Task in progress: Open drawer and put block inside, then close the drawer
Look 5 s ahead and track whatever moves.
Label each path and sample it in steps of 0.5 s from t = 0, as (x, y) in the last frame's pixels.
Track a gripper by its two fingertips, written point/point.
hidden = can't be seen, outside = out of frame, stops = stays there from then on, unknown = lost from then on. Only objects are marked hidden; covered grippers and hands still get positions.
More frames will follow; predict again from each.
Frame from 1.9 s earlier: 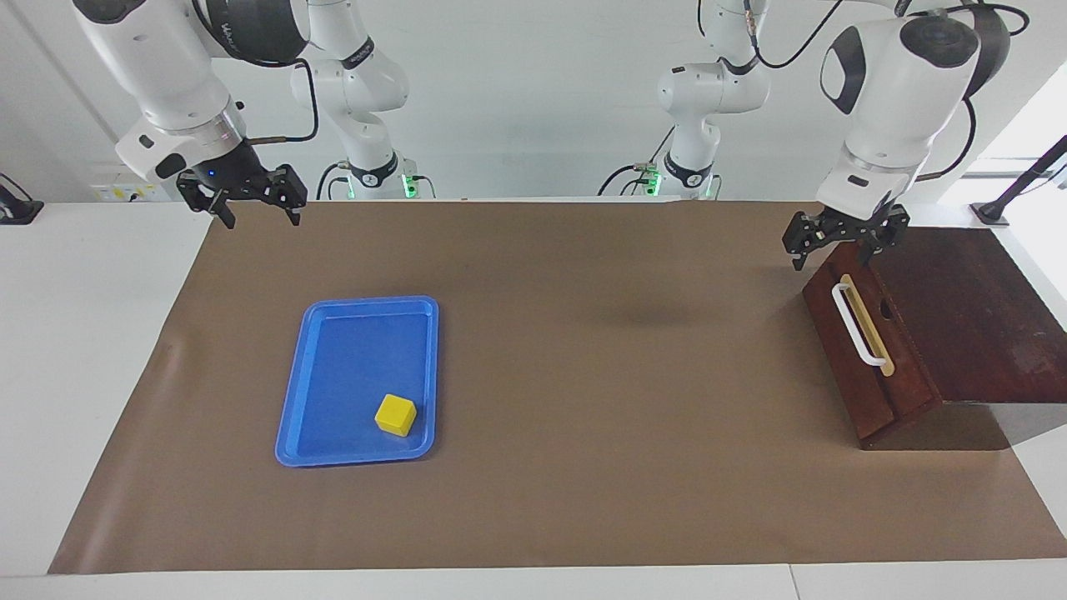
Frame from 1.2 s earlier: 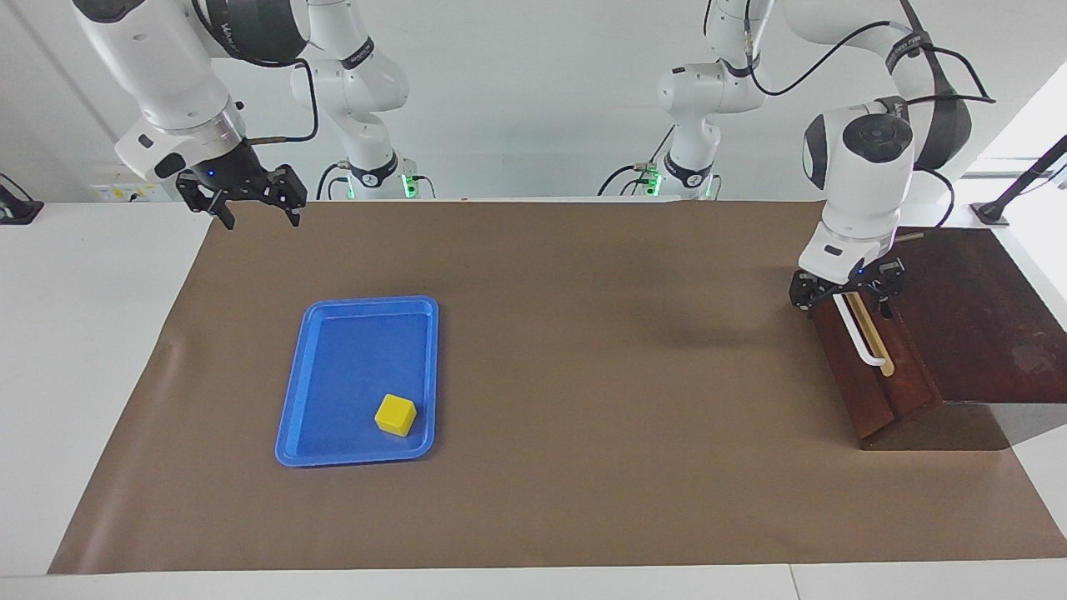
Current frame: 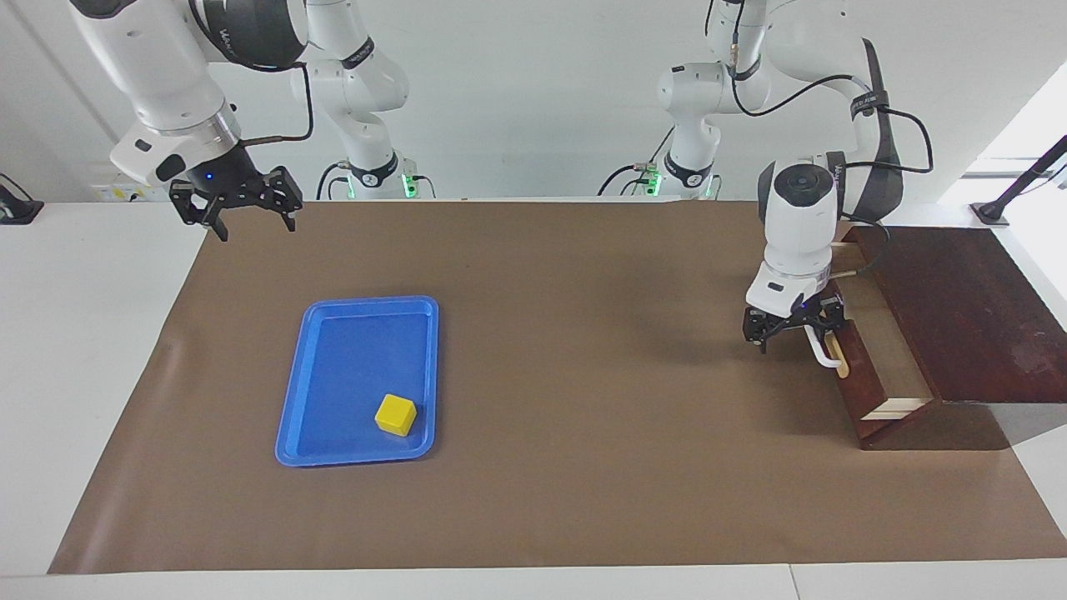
wooden drawer with white handle: (890, 333) (861, 333) (848, 333) (839, 333) stops
robot's left gripper: (767, 350)/(820, 342) (735, 351)/(785, 341) (711, 359)/(759, 348) (713, 355)/(762, 341) (718, 327)/(765, 309) (719, 249)/(750, 216) (753, 290)/(754, 250) (747, 300)/(741, 258) (748, 312)/(732, 270) stops
robot's right gripper: (228, 234)/(290, 226) (256, 270)/(308, 240) (311, 334)/(340, 291) (364, 367)/(383, 323) (378, 405)/(393, 360) (380, 422)/(397, 375) (379, 427)/(397, 382) (377, 428)/(396, 385) (379, 428)/(399, 385) (386, 429)/(403, 393) (389, 426)/(401, 401)

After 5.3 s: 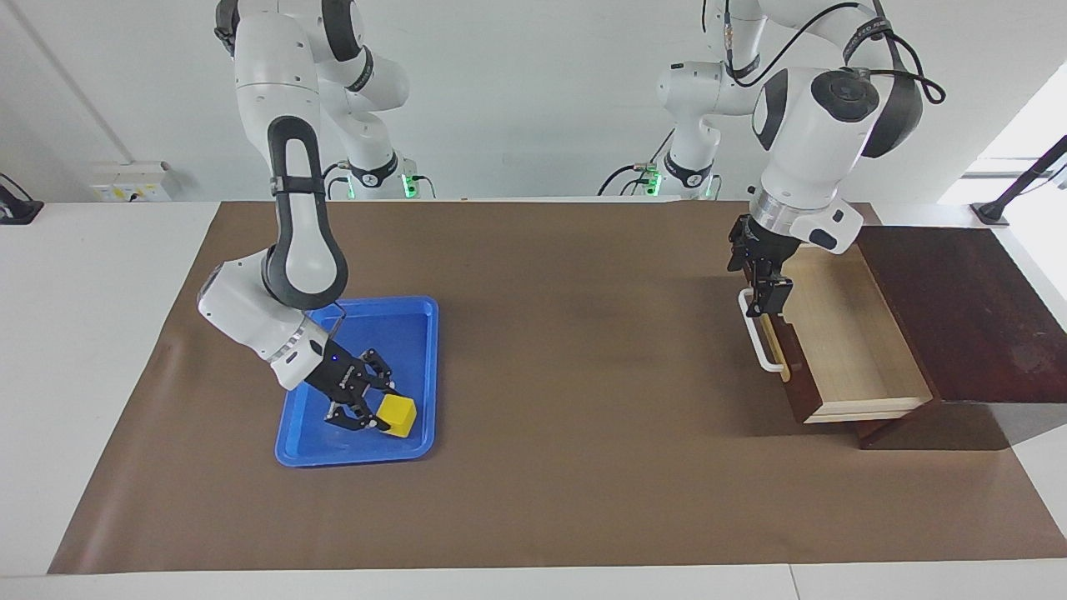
yellow block: (397, 415) (423, 397) (514, 347) (612, 301) (635, 292) (637, 291) (639, 289) (639, 288) (640, 293) (655, 299) (728, 298)
robot's left gripper: (754, 313)/(735, 271) (755, 314)/(736, 272) (758, 314)/(738, 272) (732, 313)/(717, 271) (712, 314)/(697, 272) (662, 310)/(652, 269) (653, 310)/(643, 269) (651, 307)/(644, 279) (651, 307)/(644, 279) (684, 312)/(675, 288) (804, 302)/(793, 276)
robot's right gripper: (392, 426)/(404, 401) (434, 397)/(443, 369) (557, 337)/(559, 309) (620, 308)/(620, 283) (633, 304)/(633, 279) (633, 304)/(633, 279) (640, 299)/(639, 274) (639, 300)/(638, 276) (639, 302)/(638, 275) (636, 307)/(636, 264) (636, 306)/(636, 263)

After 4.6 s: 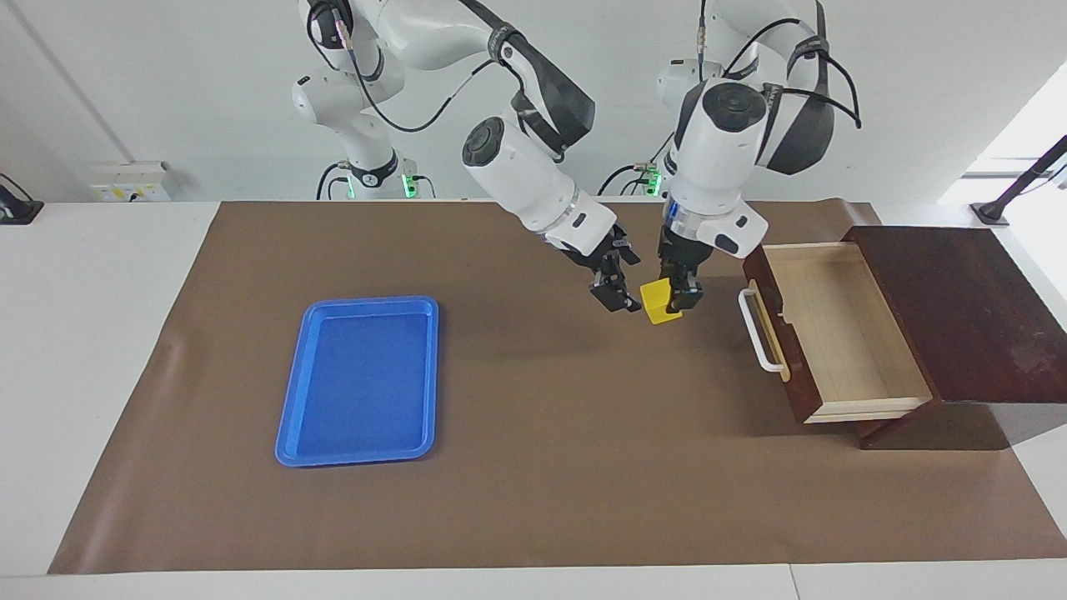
yellow block: (660, 300) (749, 297) (796, 301) (822, 302) (815, 301) (813, 303) (813, 303) (847, 302) hidden hidden hidden
wooden drawer with white handle: (839, 333) (839, 333) (839, 333) (839, 333) (839, 333) (839, 333) (839, 333) (868, 333) (904, 333) (926, 333) (927, 333)
robot's left gripper: (709, 313)/(700, 289) (827, 297)/(816, 271) (875, 304)/(861, 280) (834, 311)/(824, 288) (853, 309)/(833, 270) (770, 324)/(756, 283) (782, 341)/(767, 300) (813, 343)/(794, 302) (875, 339)/(852, 299) (902, 329)/(881, 289) (832, 280)/(852, 246)
robot's right gripper: (636, 307)/(636, 264) (633, 307)/(635, 263) (550, 325)/(573, 277) (406, 342)/(449, 300) (275, 294)/(333, 269) (233, 216)/(296, 210) (224, 227)/(285, 226) (229, 233)/(289, 232) (227, 237)/(287, 236) stops

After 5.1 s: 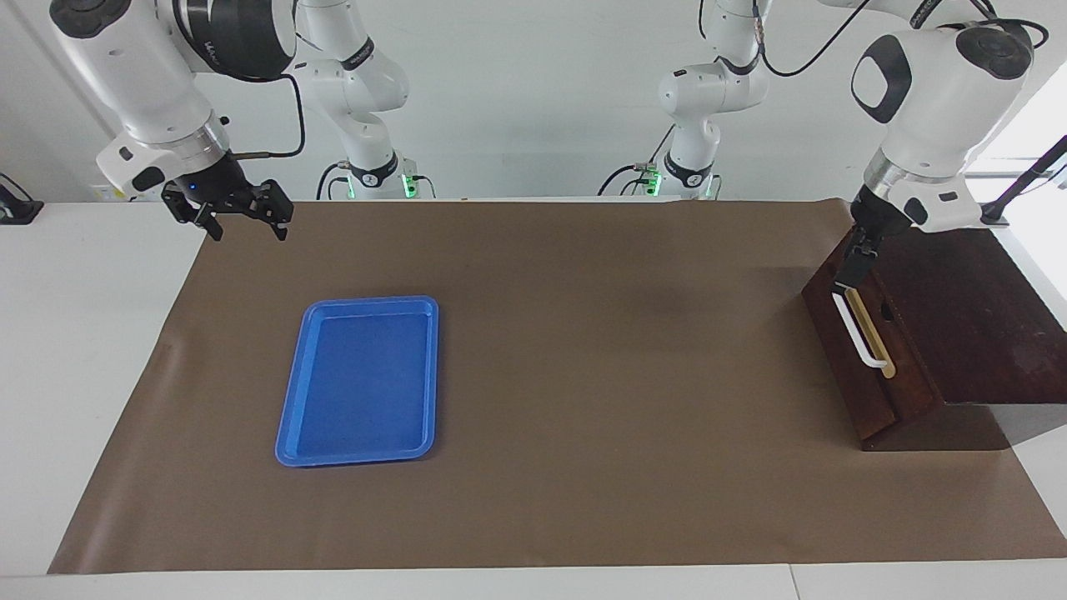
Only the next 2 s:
robot's left gripper: (825, 263)/(856, 236) (796, 243)/(842, 232) (783, 232)/(835, 231) (788, 224)/(842, 224) unknown

